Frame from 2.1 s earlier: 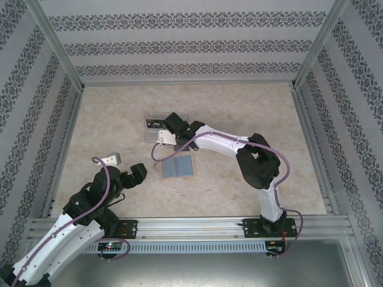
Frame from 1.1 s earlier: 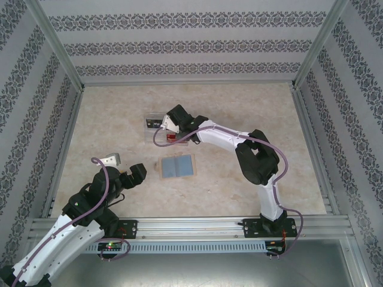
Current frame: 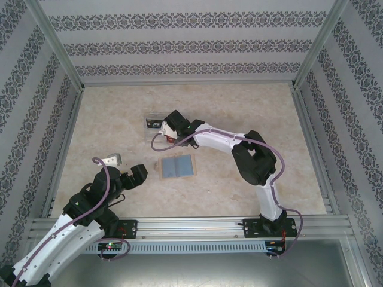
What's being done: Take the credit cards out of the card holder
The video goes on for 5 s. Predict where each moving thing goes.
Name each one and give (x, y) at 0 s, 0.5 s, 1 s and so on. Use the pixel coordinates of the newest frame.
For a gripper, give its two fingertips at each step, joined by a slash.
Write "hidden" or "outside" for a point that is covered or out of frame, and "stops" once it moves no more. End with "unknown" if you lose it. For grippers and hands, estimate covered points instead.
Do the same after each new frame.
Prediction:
left gripper: (143, 166)/(147, 173) (144, 166)/(148, 173) (149, 167)/(152, 174) (157, 165)/(160, 173) (165, 164)/(167, 172) (170, 164)/(172, 170) (169, 164)/(171, 170) (171, 164)/(172, 170) (177, 161)/(179, 168) (177, 160)/(178, 167) (171, 163)/(173, 169)
right gripper: (177, 141)/(180, 138) (179, 140)/(182, 136) (192, 141)/(189, 131) (196, 155)/(193, 146) (196, 165)/(194, 158) (196, 170)/(194, 164) stops

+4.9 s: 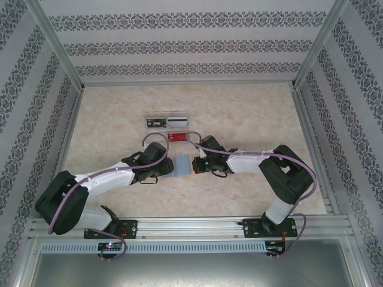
left gripper: (171, 162)/(173, 169) (170, 164)/(172, 170) (169, 164)/(171, 170) (174, 163)/(176, 169) (179, 162)/(180, 168) (182, 158)/(184, 165) (182, 155)/(184, 163) (171, 163)/(173, 170) (170, 165)/(172, 171) (172, 164)/(174, 170) (175, 163)/(176, 169)

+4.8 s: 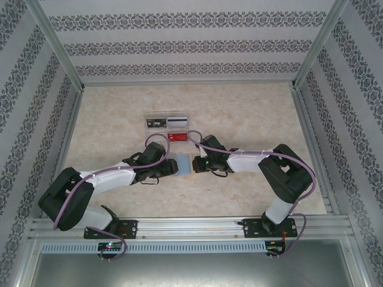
left gripper: (175, 163)/(177, 169) (173, 162)/(175, 169) (172, 161)/(173, 168) (167, 162)/(169, 168) (161, 164)/(163, 170) stops
right gripper: (194, 170)/(193, 164) (195, 169)/(194, 162) (195, 168)/(194, 161) (189, 167)/(187, 160) (177, 168)/(176, 161) stops

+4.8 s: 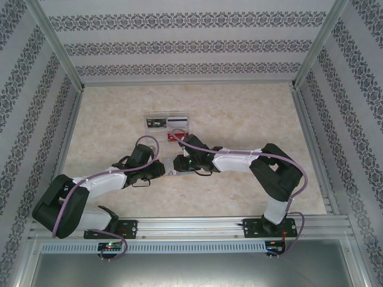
left gripper: (163, 166)/(165, 172) (164, 166)/(165, 172) (165, 166)/(166, 172) (166, 166)/(168, 171) (168, 166)/(170, 171) (169, 166)/(171, 171) stops
right gripper: (175, 168)/(174, 162) (177, 168)/(176, 162) (178, 169)/(177, 163) (178, 169)/(177, 163) (178, 169)/(177, 163) (182, 167)/(181, 161) (192, 166)/(191, 159) stops

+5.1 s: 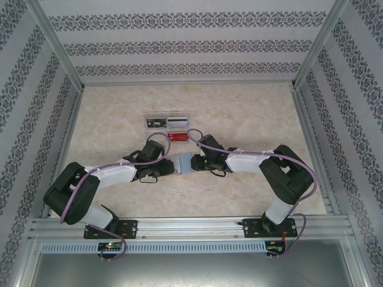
white patterned card: (174, 165) (174, 165) (174, 165) (175, 165) (176, 165) (177, 164) (177, 164) (177, 164) (178, 164) (181, 163) (187, 159)
right gripper: (192, 167)/(191, 161) (188, 166)/(187, 159) (182, 167)/(181, 160) (179, 168)/(179, 162) (180, 168)/(179, 163) (182, 167)/(181, 162) (183, 166)/(183, 162) (183, 166)/(182, 161) (183, 165)/(182, 161) (187, 163)/(186, 159) (193, 160)/(192, 156)

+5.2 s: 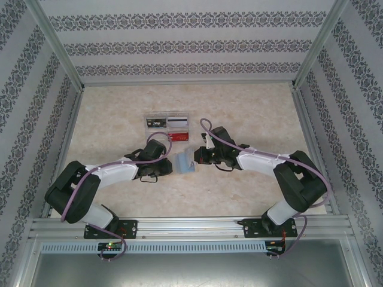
white patterned card: (190, 158) (187, 142) (181, 133) hidden hidden hidden hidden hidden (177, 121) stops
left gripper: (170, 165)/(172, 170) (172, 150)/(174, 159) (155, 157)/(158, 165) (146, 163)/(150, 171) (145, 163)/(150, 172) (145, 163)/(150, 172) (145, 163)/(150, 172) (146, 162)/(150, 171) (148, 160)/(152, 169) (126, 149)/(149, 153) (106, 138)/(140, 137)
right gripper: (195, 158)/(194, 154) (192, 147)/(191, 143) (184, 137)/(183, 133) (180, 136)/(179, 132) (178, 132)/(178, 129) (177, 131)/(177, 127) (176, 128)/(176, 124) (184, 127)/(188, 121) (201, 127)/(213, 116) (222, 133)/(250, 125) (239, 132)/(276, 132)

